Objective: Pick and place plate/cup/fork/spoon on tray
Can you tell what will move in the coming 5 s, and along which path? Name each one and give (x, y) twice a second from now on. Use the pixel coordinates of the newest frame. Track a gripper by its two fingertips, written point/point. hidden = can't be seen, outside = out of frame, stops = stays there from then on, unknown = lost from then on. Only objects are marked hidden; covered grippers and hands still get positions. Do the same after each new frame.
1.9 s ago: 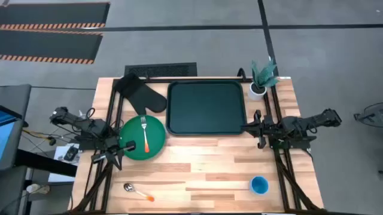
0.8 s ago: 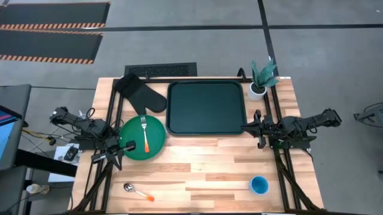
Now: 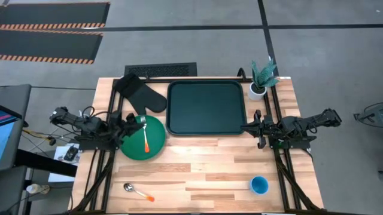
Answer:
fork with orange handle: (145, 134) (145, 134) (145, 134) (145, 134) (145, 134) (145, 134) (145, 134) (147, 133) (151, 135) (162, 131) (179, 111)
robot's left gripper: (145, 124)/(145, 124) (146, 118)/(146, 118) (144, 113)/(144, 113) (129, 95)/(127, 97) (146, 109)/(150, 109) (143, 133)/(149, 133) (146, 135)/(154, 135) (146, 135)/(151, 135) (149, 137)/(149, 137) (165, 132)/(165, 132) (184, 110)/(184, 110)
robot's right gripper: (241, 128)/(240, 126) (242, 125)/(242, 123) (243, 123)/(242, 122) (246, 117)/(245, 116) stops

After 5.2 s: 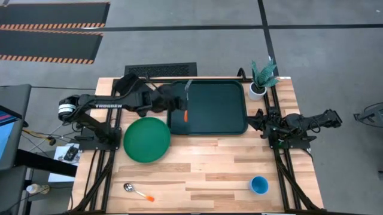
fork with orange handle: (187, 101) (197, 106) (197, 109) (209, 102) (227, 102) (224, 107) (225, 108) (224, 111) stops
robot's left gripper: (187, 101)/(187, 101) (198, 109)/(198, 109) (198, 110)/(198, 110) (210, 102)/(210, 102) (229, 102)/(229, 102) (225, 109)/(225, 109) (225, 110)/(225, 110) (224, 111)/(225, 111) (223, 112)/(226, 112) (203, 119)/(205, 121) (160, 156)/(170, 159)

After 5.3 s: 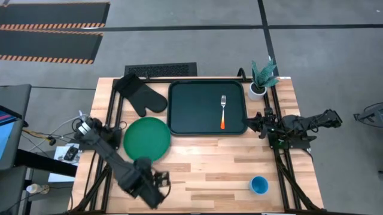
spoon with orange handle: hidden hidden hidden hidden (138, 192) hidden (166, 177) (195, 127) (218, 88) (225, 87) (238, 88)
robot's left gripper: (146, 181)/(157, 180) (149, 186)/(156, 194) (144, 180)/(143, 191) (140, 188)/(137, 199) (136, 188)/(133, 197) (136, 189)/(136, 189) (162, 180)/(162, 180) (201, 128)/(201, 128) (219, 86)/(219, 86) (229, 89)/(229, 89) (245, 92)/(245, 92)
robot's right gripper: (242, 121)/(242, 120) (241, 122)/(241, 121) (241, 122)/(241, 121) (241, 122)/(241, 121) (241, 122)/(241, 121) (241, 122)/(241, 121) (241, 122)/(241, 121) (244, 119)/(243, 119) (247, 114)/(245, 114) (253, 101)/(248, 103) (252, 98)/(248, 101)

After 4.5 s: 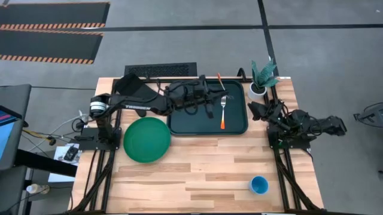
spoon with orange handle: (224, 87) (238, 88) (242, 90) (245, 91) (244, 92) (243, 91) (252, 80) (255, 80) (243, 101) (244, 107) (238, 115)
robot's left gripper: (228, 89)/(228, 89) (244, 91)/(244, 91) (250, 97)/(250, 97) (249, 95)/(249, 95) (249, 95)/(249, 95) (248, 98)/(248, 100) (232, 119)/(232, 121) (213, 114)/(213, 117) (205, 104)/(205, 109) stops
robot's right gripper: (252, 102)/(248, 104) (252, 98)/(247, 101) (252, 98)/(248, 100) (251, 100)/(248, 101) (249, 102)/(248, 103) (249, 101)/(249, 101) (258, 88)/(258, 88) (270, 85)/(270, 85) (256, 97)/(256, 97) (249, 98)/(249, 98) (237, 103)/(237, 103)

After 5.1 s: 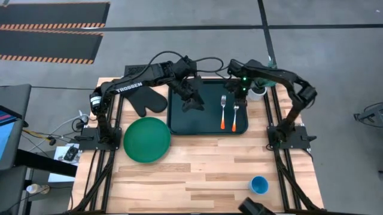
green plate: (147, 140) (147, 140) (147, 140) (147, 140) (147, 140) (147, 140) (147, 140) (147, 140) (153, 140) (154, 149) (175, 106)
robot's left gripper: (203, 104)/(203, 109) (203, 102)/(204, 107) (203, 101)/(204, 107) (188, 101)/(189, 107) (161, 104)/(164, 110) (146, 117)/(150, 122) (148, 115)/(152, 120) (145, 117)/(148, 122) (146, 122)/(146, 122) (139, 136)/(139, 136) (153, 110)/(153, 110)
robot's right gripper: (236, 104)/(236, 104) (233, 104)/(233, 103) (232, 102)/(232, 100) (231, 98)/(233, 93) (233, 83)/(234, 78) (249, 79)/(251, 72) (251, 81)/(253, 74) (250, 84)/(252, 78) stops

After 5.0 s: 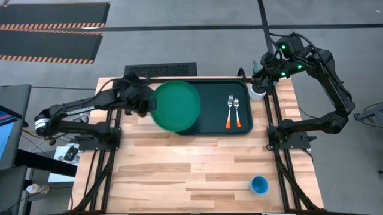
green plate: (175, 106) (190, 108) (193, 110) (195, 110) stops
robot's left gripper: (153, 110)/(153, 110) (171, 111)/(171, 111) (174, 113)/(174, 113) (174, 114)/(175, 114) (176, 112)/(176, 112) (174, 112)/(177, 111) (176, 120)/(180, 119) (183, 127)/(186, 127) (185, 117)/(188, 116) stops
robot's right gripper: (250, 83)/(252, 78) (250, 83)/(252, 78) (250, 83)/(252, 78) (250, 83)/(252, 78) (250, 83)/(252, 78) (250, 83)/(252, 78) (250, 83)/(252, 78) (257, 99)/(258, 95) (264, 136)/(266, 134) (260, 160)/(260, 157) (266, 177)/(267, 171)

